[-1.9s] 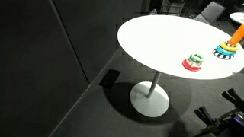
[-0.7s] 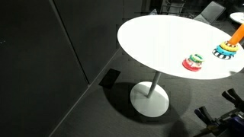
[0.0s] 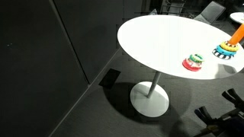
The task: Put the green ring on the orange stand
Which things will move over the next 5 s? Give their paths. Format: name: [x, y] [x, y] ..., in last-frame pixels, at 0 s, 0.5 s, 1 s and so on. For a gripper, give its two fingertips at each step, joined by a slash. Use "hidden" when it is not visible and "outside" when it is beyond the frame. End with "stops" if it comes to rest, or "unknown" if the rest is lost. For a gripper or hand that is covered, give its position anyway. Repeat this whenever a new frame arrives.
gripper: outside outside outside outside outside/[231, 35] [231, 47]/[216, 49] [222, 54]/[207, 56] [214, 55]/[200, 57] [208, 55]/[195, 57] stops

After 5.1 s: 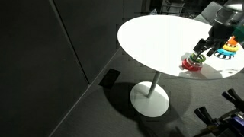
light green ring: [198, 57] [198, 57] [198, 57] [198, 55] [198, 53] [198, 51] [200, 49] [203, 50] stops
gripper: [208, 56]/[194, 59] [208, 58]/[195, 60] [209, 58]/[196, 61] [210, 58]/[196, 61] [207, 60]/[199, 62] [203, 62]/[203, 62] [204, 59]/[203, 59] [211, 53]/[201, 54] [216, 53]/[201, 54] [212, 52]/[197, 53] [208, 54]/[194, 55]

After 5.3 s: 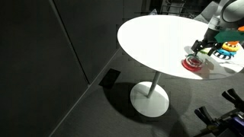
dark green ring: [193, 57] [193, 57] [193, 57] [193, 57] [194, 57] [195, 56] [202, 50] [216, 39] [231, 28] hidden hidden
gripper: [208, 55]/[194, 57] [208, 56]/[193, 58] [208, 57]/[193, 58] [205, 57]/[194, 58] [201, 57]/[195, 58] [200, 57]/[198, 57] [207, 50]/[205, 50] [222, 39]/[219, 40] [240, 28]/[237, 29] outside outside

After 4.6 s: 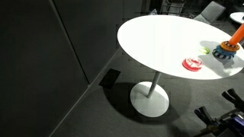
dark green ring: hidden hidden hidden hidden hidden hidden hidden [242, 24] [237, 34] [233, 43] [233, 43]

